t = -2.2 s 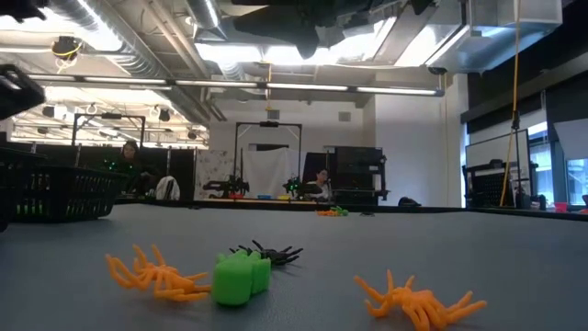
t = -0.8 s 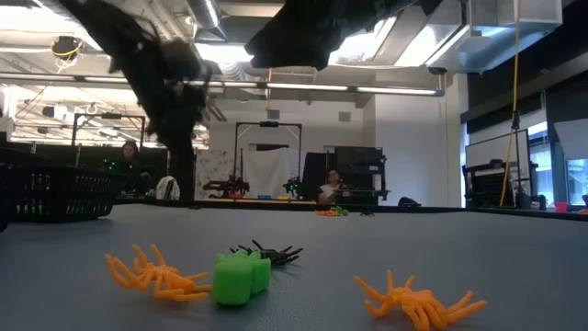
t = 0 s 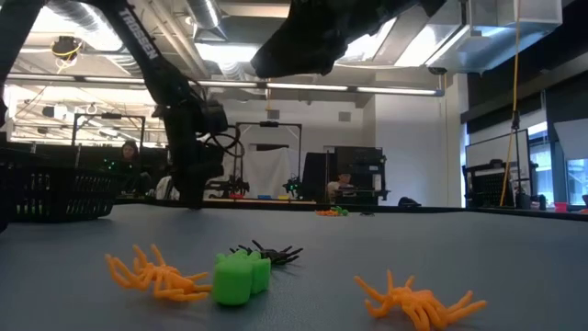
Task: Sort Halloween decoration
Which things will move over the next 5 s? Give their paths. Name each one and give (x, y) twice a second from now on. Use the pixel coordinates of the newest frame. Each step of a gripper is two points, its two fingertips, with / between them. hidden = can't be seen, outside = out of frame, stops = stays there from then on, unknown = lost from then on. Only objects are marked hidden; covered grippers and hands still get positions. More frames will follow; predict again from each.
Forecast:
black toy spider: (194, 208) (195, 208) (197, 208) (198, 209) (202, 209) (207, 209) (221, 209) (221, 209) (221, 209) (222, 209) (221, 200)
robot's left gripper: (193, 207)/(198, 209) (194, 209)/(194, 209) (205, 159)/(205, 159) (206, 165)/(207, 166) (195, 209)/(200, 211) (198, 211)/(200, 211) (211, 202)/(211, 202) (224, 190)/(230, 193) (218, 189)/(225, 191) (214, 212)/(222, 214) (219, 216)/(219, 216)
robot's right gripper: (253, 66)/(259, 76) (254, 69)/(260, 78) (258, 78)/(265, 85) (257, 76)/(264, 83) (257, 76)/(264, 83) (256, 76)/(263, 83) (257, 76)/(264, 84) (256, 75)/(263, 83) (246, 78)/(254, 86) stops

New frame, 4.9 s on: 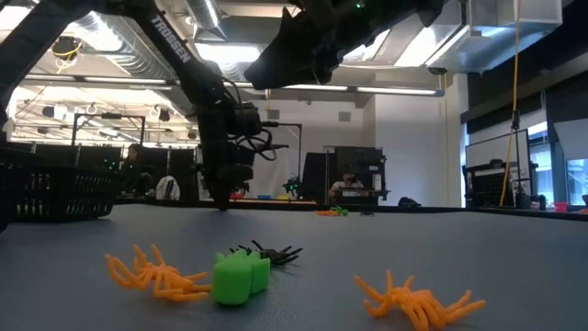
black toy spider: (222, 209) (218, 165) (168, 70) (180, 46) (191, 22) (208, 16) (221, 22) (210, 36) (200, 50) hidden hidden
robot's left gripper: (218, 216)/(218, 216) (219, 168)/(219, 168) (215, 38)/(215, 38) outside (194, 15)/(194, 15) (203, 35)/(203, 35) (206, 29)/(206, 29) (206, 30)/(206, 30) (208, 41)/(202, 26) outside outside
robot's right gripper: (247, 79)/(255, 87) (249, 82)/(257, 90) (222, 33)/(233, 47) (184, 30)/(197, 50) (179, 28)/(191, 50) (179, 28)/(191, 51) (179, 34)/(191, 55) (186, 47)/(186, 47) (187, 53)/(187, 54) (235, 62)/(235, 62) (493, 1)/(493, 1)

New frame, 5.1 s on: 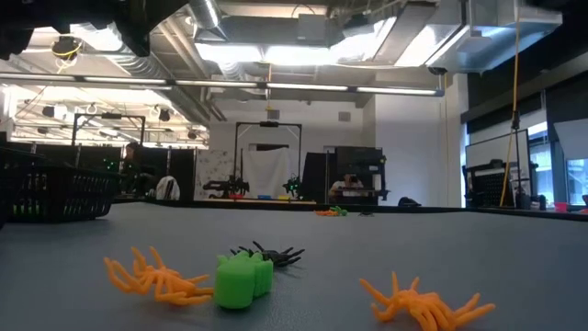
black toy spider: (367, 214) (367, 214) (367, 214) (367, 214) (367, 214) (366, 214) (365, 215) (365, 215) (365, 215) (374, 206) (384, 191)
robot's left gripper: outside outside outside (189, 15)/outside stops
robot's right gripper: outside outside (480, 75)/(482, 83) (378, 129)/(386, 130) (358, 195)/(367, 195) (364, 219)/(369, 218) (369, 197)/(369, 197) (361, 184)/(363, 184) (363, 215)/(372, 213) (371, 208)/(372, 208) (399, 159)/(399, 159)

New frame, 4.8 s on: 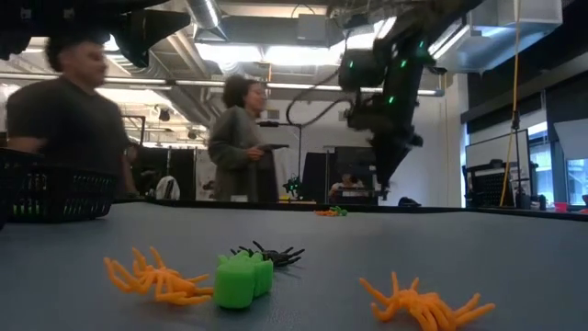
robot's right gripper: (380, 182)/(381, 182) (489, 112)/(489, 112) outside (526, 59)/(520, 74) (351, 121)/(359, 123) (339, 198)/(347, 197) (339, 213)/(345, 212) (343, 216)/(343, 216) (336, 199)/(339, 198) (332, 200)/(340, 198) (332, 216)/(338, 216)

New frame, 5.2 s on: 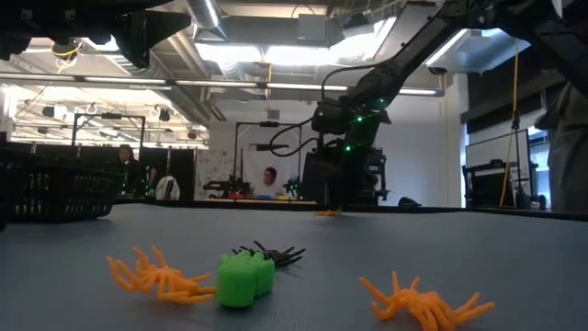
green plastic toy: (341, 211) (338, 211) (329, 211) (326, 211) (326, 211) (311, 193) (296, 175) (275, 151) (233, 102) (211, 67) (239, 54)
robot's left gripper: (189, 17)/outside (189, 18)/outside (189, 18)/outside (189, 18)/outside (189, 18)/outside (189, 18)/outside (189, 18)/outside (189, 16)/outside (182, 5)/outside (181, 5)/outside (182, 18)/outside
robot's right gripper: (333, 214)/(338, 214) (334, 214)/(341, 214) (338, 213)/(338, 213) (332, 190)/(332, 189) (314, 200)/(322, 199) (321, 214)/(323, 214) (319, 197)/(320, 197) (254, 143)/(255, 144) (194, 66)/(196, 69) (193, 63)/(194, 64) (234, 43)/(234, 46)

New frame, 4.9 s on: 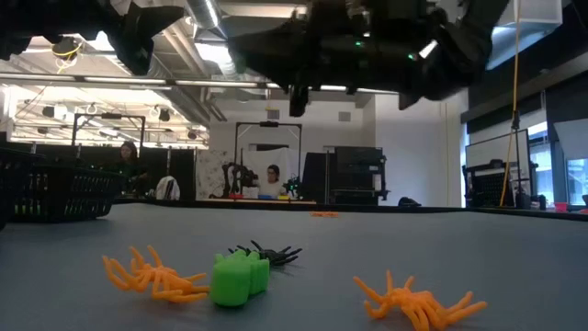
green plastic toy: (239, 59) (239, 36) (238, 36) (238, 36) (237, 40) (237, 41) (234, 46) (222, 134) (214, 202) (213, 212) (213, 212)
robot's left gripper: (182, 8)/outside (191, 59)/(180, 34) (207, 65)/(200, 41) (226, 56)/(220, 30) (242, 68)/(241, 47) (243, 64)/(243, 46) (242, 51)/(242, 50) (181, 86)/(181, 86) (54, 142)/(54, 142) (138, 96)/(138, 96) (191, 160)/(190, 159)
robot's right gripper: (228, 49)/(228, 52) (231, 21)/(231, 25) (230, 21)/(230, 25) (230, 22)/(231, 26) (229, 27)/(230, 31) (229, 27)/(229, 30) (228, 26)/(229, 32) (224, 13)/(229, 44) (225, 13)/(229, 43) (226, 11)/(230, 41) outside/(248, 20)

